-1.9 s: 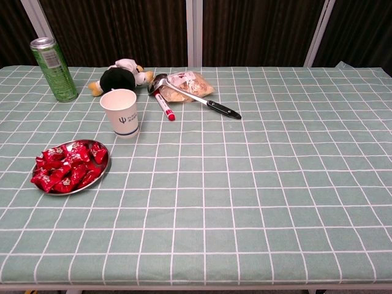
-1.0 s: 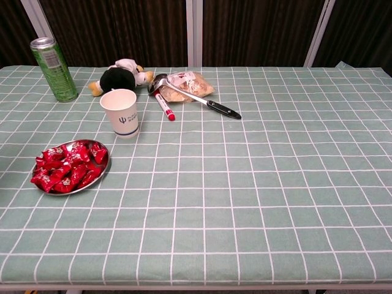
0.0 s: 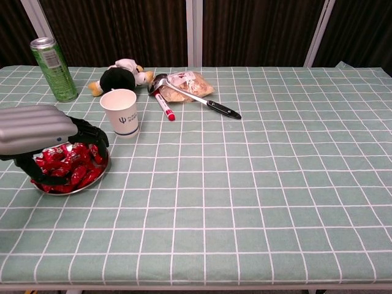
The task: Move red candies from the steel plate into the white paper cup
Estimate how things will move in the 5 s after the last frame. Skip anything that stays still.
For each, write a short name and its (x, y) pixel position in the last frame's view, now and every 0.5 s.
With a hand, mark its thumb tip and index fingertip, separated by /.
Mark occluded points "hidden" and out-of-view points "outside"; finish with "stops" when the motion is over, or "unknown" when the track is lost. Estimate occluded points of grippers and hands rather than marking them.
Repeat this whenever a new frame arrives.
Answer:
red wrapped candy: (97, 154) (95, 159) (92, 164) (88, 161) (89, 135) (117, 89) hidden hidden hidden hidden hidden
red wrapped candy: (77, 157) (77, 157) (76, 158) (73, 158) (71, 157) stops
red wrapped candy: (80, 148) (80, 149) (81, 150) hidden (89, 149) (89, 149) (89, 149) (89, 149) (89, 149) (85, 149) (76, 149)
five-fingered robot hand: (69, 181)/(104, 158) (71, 181)/(98, 163) (75, 176)/(92, 162) (79, 164)/(86, 152) (80, 138)/(83, 127) (107, 94)/(112, 85) (113, 92)/(122, 93) (92, 82)/(113, 68) (55, 167)/(93, 131) (60, 180)/(93, 156) (69, 172)/(84, 159)

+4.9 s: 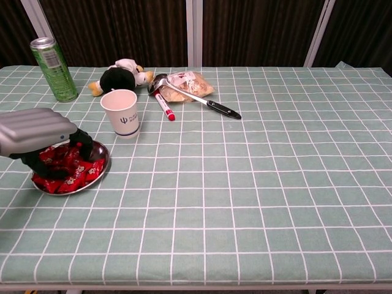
red wrapped candy: (70, 157) (65, 153) (69, 140) (102, 97) hidden hidden hidden hidden hidden hidden hidden
red wrapped candy: (43, 164) (36, 168) (38, 166) (38, 166) (38, 166) (38, 166) (38, 166) (38, 166) (39, 167) stops
red wrapped candy: (83, 166) (83, 165) (83, 159) stops
red wrapped candy: (62, 164) (62, 161) (63, 160) (63, 158) stops
five-fingered robot hand: (67, 174)/(85, 159) (77, 163)/(81, 157) (86, 149)/(91, 146) (116, 109)/(121, 105) (131, 93)/(138, 89) (124, 87)/(140, 68) (47, 107)/(69, 77) (37, 161)/(62, 138) (43, 161)/(62, 145) (48, 162)/(61, 151) (45, 164)/(58, 154)

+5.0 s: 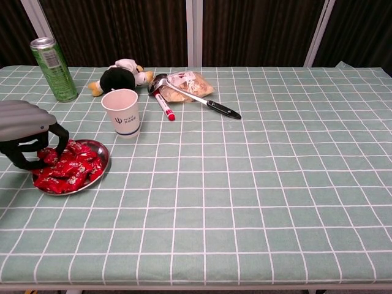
red wrapped candy: (48, 156) (59, 162) (68, 123) (102, 93) hidden hidden hidden hidden hidden hidden hidden
red wrapped candy: (40, 169) (47, 161) (50, 159) (50, 159) (50, 159) (50, 159) (50, 159) (50, 159) (54, 160) (58, 160) (62, 159)
red wrapped candy: (75, 148) (81, 148) (87, 146) stops
red wrapped candy: (66, 157) (73, 154) (73, 154) (73, 154) (73, 154) (73, 154) (73, 154) (73, 154) (73, 154) (75, 154) (77, 153)
five-fingered robot hand: (45, 164)/(58, 154) (53, 168)/(64, 156) (62, 127)/(69, 115) (98, 97)/(104, 83) (108, 91)/(120, 77) (61, 120)/(76, 104) (33, 152)/(49, 134) (32, 165)/(49, 148) (38, 168)/(56, 152) (45, 170)/(64, 155) (53, 168)/(67, 154)

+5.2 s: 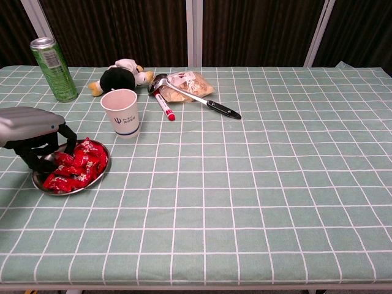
red wrapped candy: (64, 159) (67, 155) (65, 146) (76, 105) (110, 93) (117, 104) stops
red wrapped candy: (86, 158) (86, 158) (85, 158) (85, 158) (85, 158) (85, 158) (85, 158) (85, 158) (86, 159) (86, 158) (83, 148)
red wrapped candy: (78, 153) (78, 153) (77, 153) (74, 154) (74, 154) (74, 154) (74, 154) (74, 154) (73, 154) (71, 153) (69, 153)
five-fingered robot hand: (56, 167)/(68, 154) (60, 164)/(70, 149) (58, 148)/(63, 139) (68, 102)/(70, 97) (103, 88)/(105, 82) (109, 90)/(120, 78) (78, 118)/(94, 102) (71, 165)/(87, 146) (80, 166)/(91, 149) (82, 163)/(90, 149) (80, 152)/(86, 138)

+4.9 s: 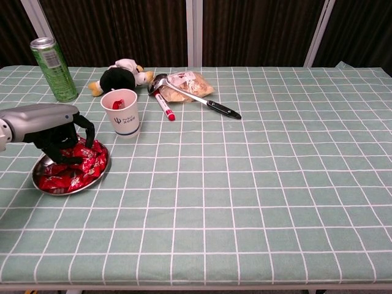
red wrapped candy: (86, 157) (74, 113) (106, 87) (112, 96) (117, 104) (119, 107) stops
red wrapped candy: (82, 145) (80, 147) (80, 147) (80, 147) (80, 147) (80, 147) (80, 147) (80, 147) (80, 151) (78, 135) (98, 92)
red wrapped candy: (70, 153) (68, 154) (68, 154) (68, 154) (68, 154) (68, 154) (69, 154) (69, 156) (60, 161) stops
five-fingered robot hand: (82, 160)/(88, 147) (72, 116)/(76, 102) (104, 89)/(108, 75) (108, 94)/(114, 80) (100, 88)/(111, 73) (73, 117)/(86, 104) (64, 148)/(76, 135) (73, 150)/(85, 139) (77, 157)/(83, 145) (73, 139)/(77, 129) (93, 97)/(96, 85)

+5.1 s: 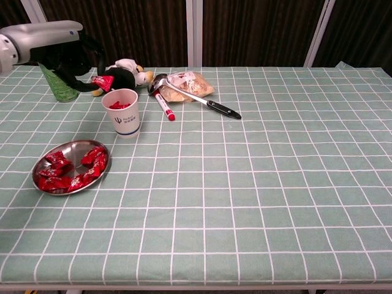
red wrapped candy: (103, 83) (118, 97) (119, 102) stops
red wrapped candy: (58, 160) (58, 160) (58, 160) (58, 160) (59, 161) (61, 163) (61, 150) (70, 103) (109, 98) (120, 103) (117, 104)
five-fingered robot hand: (99, 87)/(100, 75) (113, 99)/(117, 89) (84, 96)/(100, 73) (57, 146)/(70, 131) (56, 164)/(68, 151) (63, 167)/(71, 155) (64, 152)/(62, 146) (74, 106)/(71, 100) (112, 99)/(111, 93) (117, 105)/(130, 95) (53, 105)/(71, 86)

